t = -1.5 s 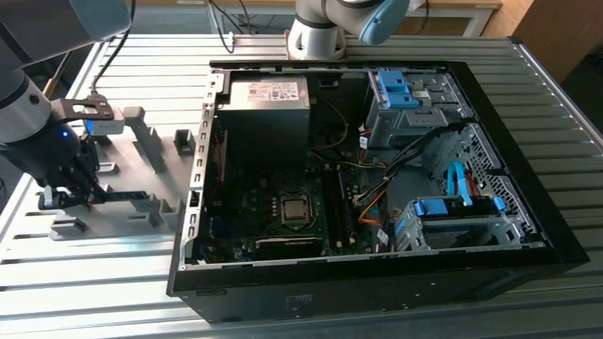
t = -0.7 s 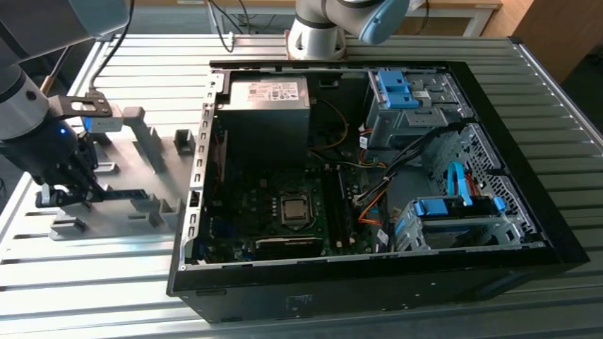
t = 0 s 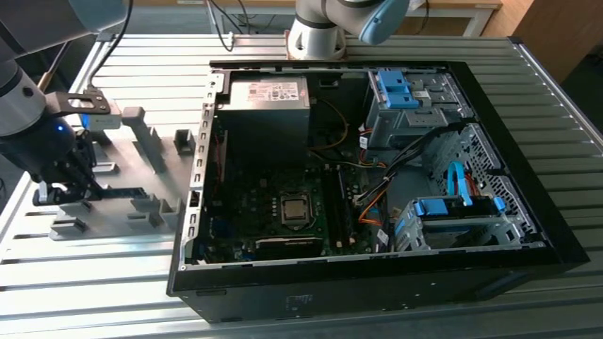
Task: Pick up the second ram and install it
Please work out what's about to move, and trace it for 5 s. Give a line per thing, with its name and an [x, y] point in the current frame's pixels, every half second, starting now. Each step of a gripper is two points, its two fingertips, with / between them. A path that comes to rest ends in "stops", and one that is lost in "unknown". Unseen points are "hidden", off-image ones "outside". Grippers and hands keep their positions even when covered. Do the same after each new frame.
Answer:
green RAM stick: [100, 194] [99, 193] [98, 193] [97, 191] [96, 190] [95, 189] [95, 188] [94, 187] stops
gripper: [99, 196]/[98, 198] [98, 195]/[97, 197] [97, 194]/[96, 196] [96, 193]/[95, 195] [95, 192]/[94, 195] [94, 191]/[93, 193] [93, 190]/[92, 192] [92, 189]/[91, 191] stops

